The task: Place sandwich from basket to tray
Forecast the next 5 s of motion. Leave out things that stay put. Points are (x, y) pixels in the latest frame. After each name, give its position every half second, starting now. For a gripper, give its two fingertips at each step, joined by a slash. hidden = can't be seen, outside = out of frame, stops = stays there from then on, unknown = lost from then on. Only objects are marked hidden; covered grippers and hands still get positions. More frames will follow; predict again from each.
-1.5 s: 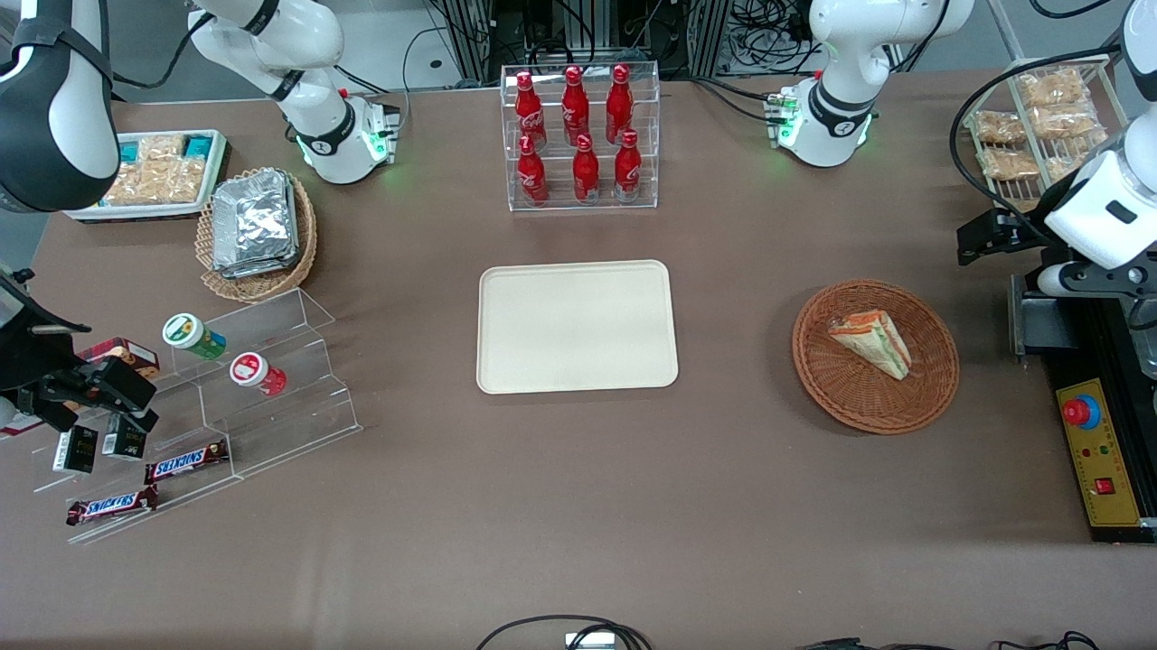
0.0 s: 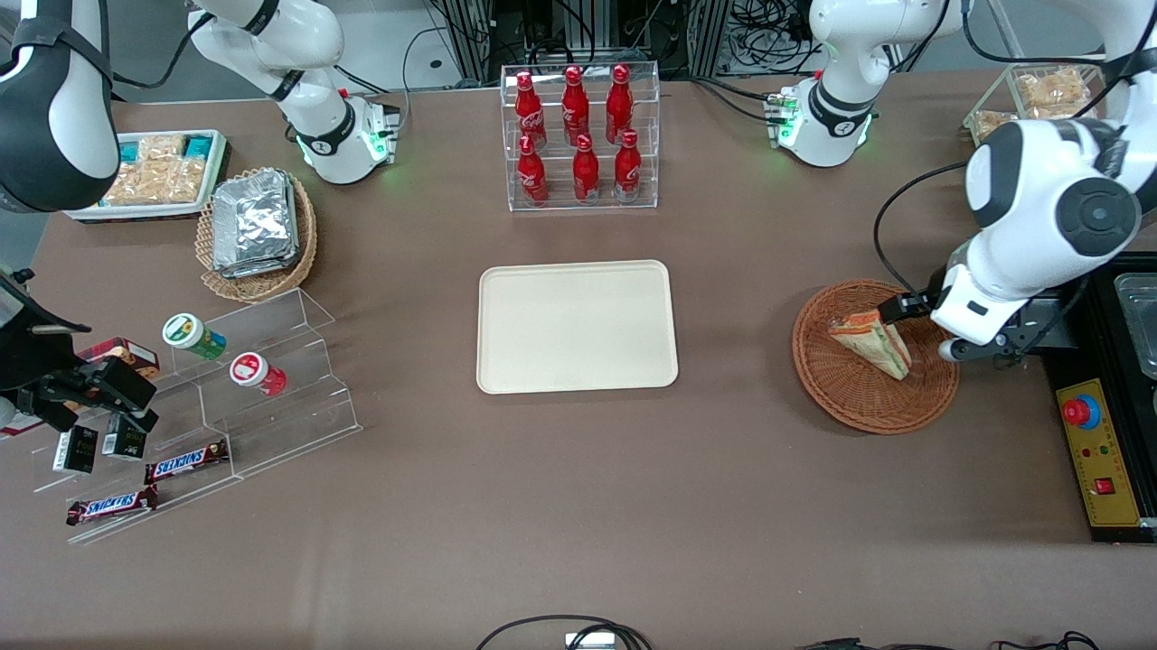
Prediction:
wrapped triangular sandwich: (873, 341) (873, 341) (873, 341) (873, 341) (873, 341) (873, 341) (881, 341) (894, 342) (825, 346) (734, 337) (653, 329)
gripper: (890, 318)/(946, 306) (875, 327)/(922, 303) (871, 338)/(907, 307) (867, 345)/(898, 312) (856, 348)/(884, 316) (857, 345)/(877, 322) (864, 341)/(874, 330) (886, 337)/(894, 330) (805, 331)/(816, 326) (711, 302)/(722, 300) (646, 306)/(656, 307)

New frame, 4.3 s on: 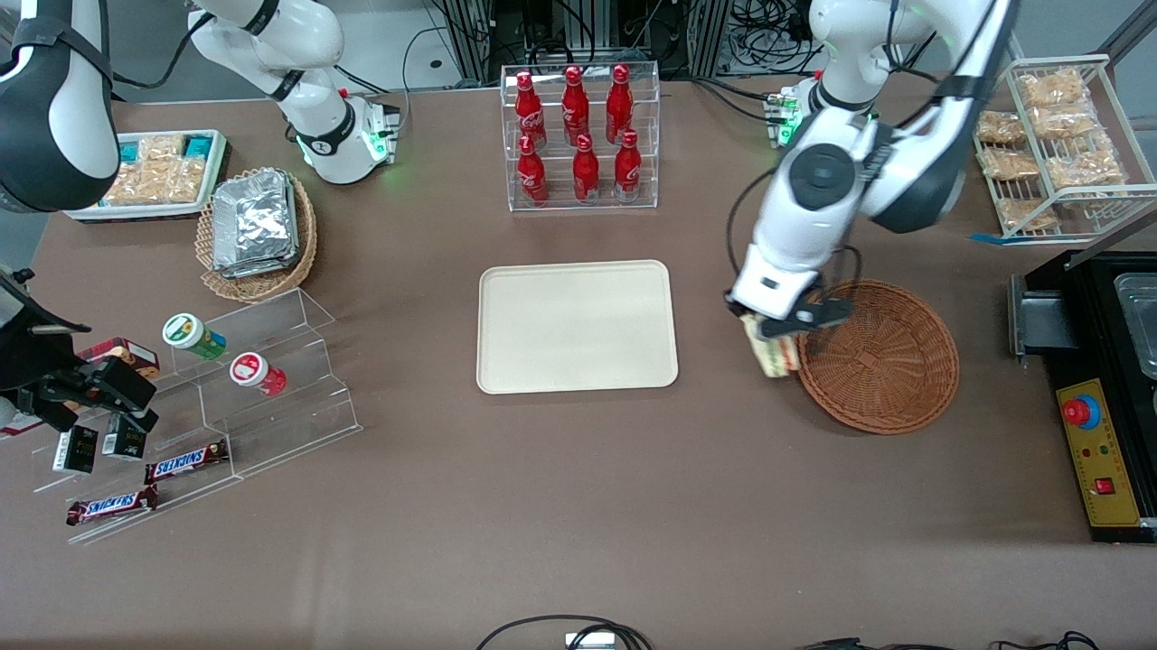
wrapped triangular sandwich: (772, 341) (691, 333) (635, 327) (618, 324) stops
gripper: (754, 316)/(765, 313) (670, 298)/(681, 298) (622, 310)/(630, 311) (616, 307)/(624, 308) (607, 306)/(643, 305) (618, 337)/(666, 325) (681, 364)/(731, 340) (759, 374)/(813, 346) (859, 346)/(924, 325) (946, 292)/(1020, 283) (939, 261)/(1012, 263)

